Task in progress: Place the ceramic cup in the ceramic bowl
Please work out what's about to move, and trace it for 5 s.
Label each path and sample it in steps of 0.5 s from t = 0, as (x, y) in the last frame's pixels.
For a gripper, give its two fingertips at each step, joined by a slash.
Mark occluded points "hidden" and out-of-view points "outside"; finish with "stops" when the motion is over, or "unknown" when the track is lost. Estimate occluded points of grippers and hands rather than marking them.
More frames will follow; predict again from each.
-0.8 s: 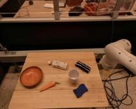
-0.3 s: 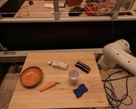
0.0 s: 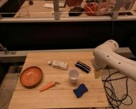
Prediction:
pale translucent cup: (74, 76) (74, 76) (74, 76) (74, 76) (74, 76) (69, 77) (65, 77) (57, 76) (50, 75) (43, 75) (40, 74)
robot's right gripper: (98, 78)/(93, 63) (87, 79)/(79, 64) (82, 82)/(73, 69) (78, 83)/(69, 70) (78, 82)/(71, 73) (71, 80)/(68, 77) (66, 78)/(65, 77) (61, 76)/(60, 75) (51, 76)/(50, 76) (45, 76)/(44, 75) (43, 75)/(42, 74)

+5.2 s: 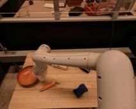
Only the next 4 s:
pale translucent cup: (40, 74) (37, 74) (34, 73) (34, 72) (31, 70) (27, 68) (26, 68) (24, 68) (23, 68)
orange ceramic bowl: (28, 76) (26, 75) (23, 75) stops
robot's right gripper: (41, 74)/(40, 74) (39, 75)/(38, 74) (35, 74)/(34, 74) (36, 73)/(35, 73) (34, 71)/(33, 71) (27, 68)/(26, 68) (26, 69)/(25, 69) (26, 69)/(23, 68) (30, 71)/(18, 66)

